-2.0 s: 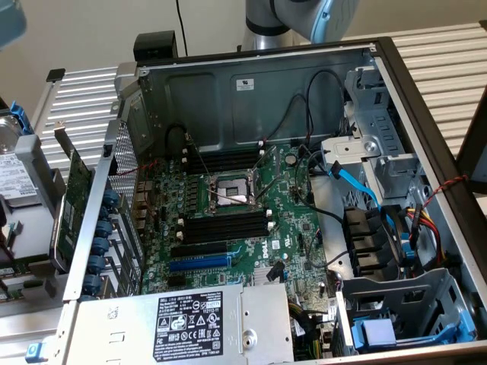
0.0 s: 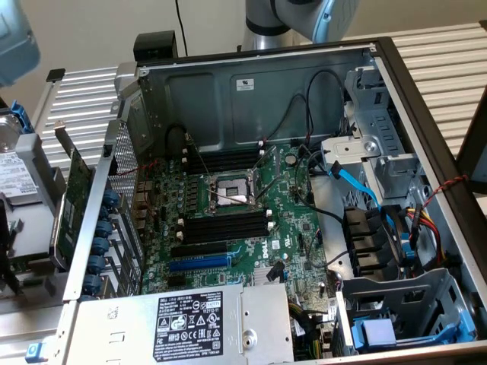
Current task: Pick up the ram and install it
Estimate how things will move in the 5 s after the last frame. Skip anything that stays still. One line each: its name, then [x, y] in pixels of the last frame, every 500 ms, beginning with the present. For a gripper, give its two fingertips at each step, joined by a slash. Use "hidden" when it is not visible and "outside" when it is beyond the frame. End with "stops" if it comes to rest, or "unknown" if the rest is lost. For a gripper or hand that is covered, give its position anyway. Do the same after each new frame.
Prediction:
green RAM stick: [3, 294] [2, 286] [1, 275] [0, 263] [0, 250] [0, 238] [0, 224] [0, 208] [0, 193] [0, 179] [0, 168]
black two-finger gripper: [17, 295]/[17, 290] [10, 286]/[10, 281] [5, 279]/[5, 275] outside outside outside outside outside outside outside outside

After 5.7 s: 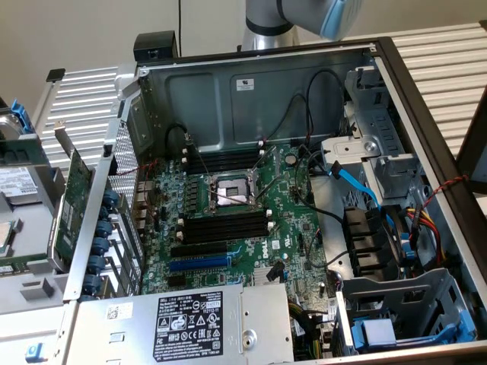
green RAM stick: [0, 154] [3, 144] [6, 135] [15, 128] [26, 122] [38, 117] [53, 110] [69, 103] [85, 96] [104, 90] [123, 86]
black two-finger gripper: outside outside [13, 139]/[16, 134] [23, 132]/[26, 126] [35, 126]/[38, 120] [48, 121]/[51, 116] [64, 114]/[67, 109] [81, 107]/[84, 102] [98, 100]/[101, 94] [118, 93]/[120, 88] [138, 89]/[140, 84]

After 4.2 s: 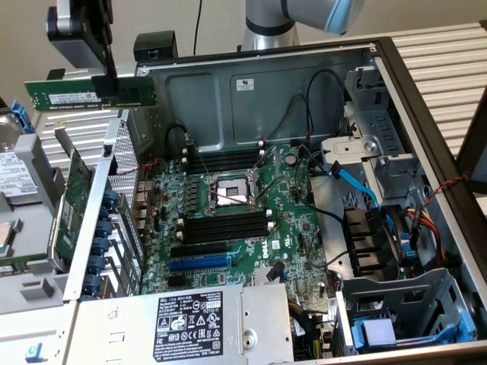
green RAM stick: [91, 94] [112, 88] [130, 85] [151, 81] [170, 75] [185, 69] [197, 64] [207, 61] [211, 64] [214, 68] [218, 71]
black two-finger gripper: [105, 97]/[107, 91] [126, 91]/[129, 86] [146, 88]/[148, 83] [166, 84]/[167, 78] [186, 79]/[186, 73] [201, 72]/[201, 67] [213, 67]/[213, 62] [222, 63]/[222, 59] [226, 67]/[226, 62] [229, 70]/[229, 65] [233, 73]/[233, 68]

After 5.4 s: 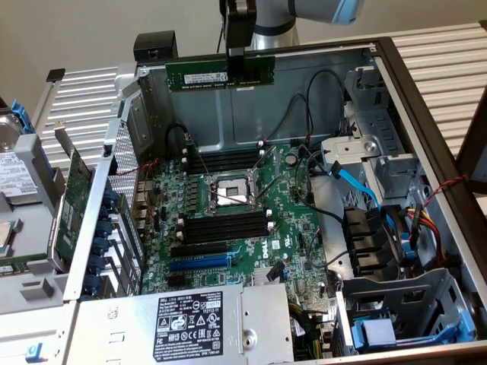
green RAM stick: [221, 74] [220, 77] [219, 81] [219, 85] [218, 89] [219, 94] [219, 101] [220, 109] [221, 114] [222, 117] [223, 120]
black two-finger gripper: [236, 76]/[236, 71] [235, 80]/[235, 75] [234, 84]/[234, 78] [233, 87]/[233, 82] [232, 92]/[232, 86] [232, 97]/[232, 92] [233, 104]/[233, 99] [234, 111]/[234, 106] [235, 116]/[235, 111] [235, 119]/[235, 114] [236, 123]/[236, 117]

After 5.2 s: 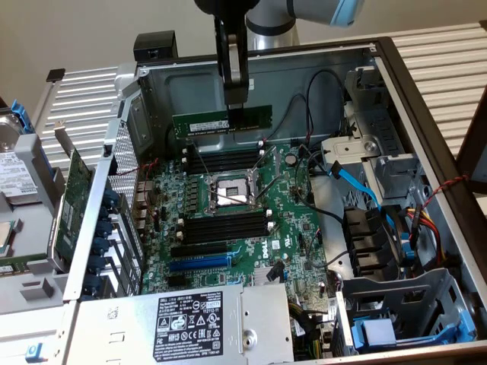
green RAM stick: [223, 122] [222, 126] [220, 131] [217, 137] [217, 140] [217, 141] [218, 145] [218, 151] [219, 157] [219, 163] [220, 169]
black two-finger gripper: [236, 124]/[236, 119] [235, 128]/[235, 123] [233, 133]/[233, 128] [230, 140]/[230, 135] [229, 143]/[229, 137] [230, 144]/[230, 139] [230, 148]/[230, 143] [231, 154]/[231, 149] [232, 160]/[232, 155] [232, 166]/[232, 161] [232, 172]/[232, 167]

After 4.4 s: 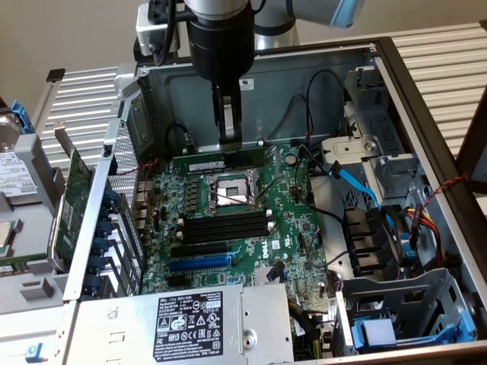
green RAM stick: [219, 162] [220, 168] [220, 172] [221, 176] [221, 181] [222, 185] [222, 189] [223, 192] [223, 196] [223, 199] [224, 202]
black two-finger gripper: [232, 165]/[232, 160] [232, 171]/[232, 165] [232, 175]/[232, 170] [233, 179]/[233, 174] [234, 183]/[234, 178] [234, 187]/[234, 182] [234, 191]/[234, 186] [235, 195]/[235, 189] [235, 198]/[235, 193] [235, 202]/[235, 197] [235, 205]/[235, 200]

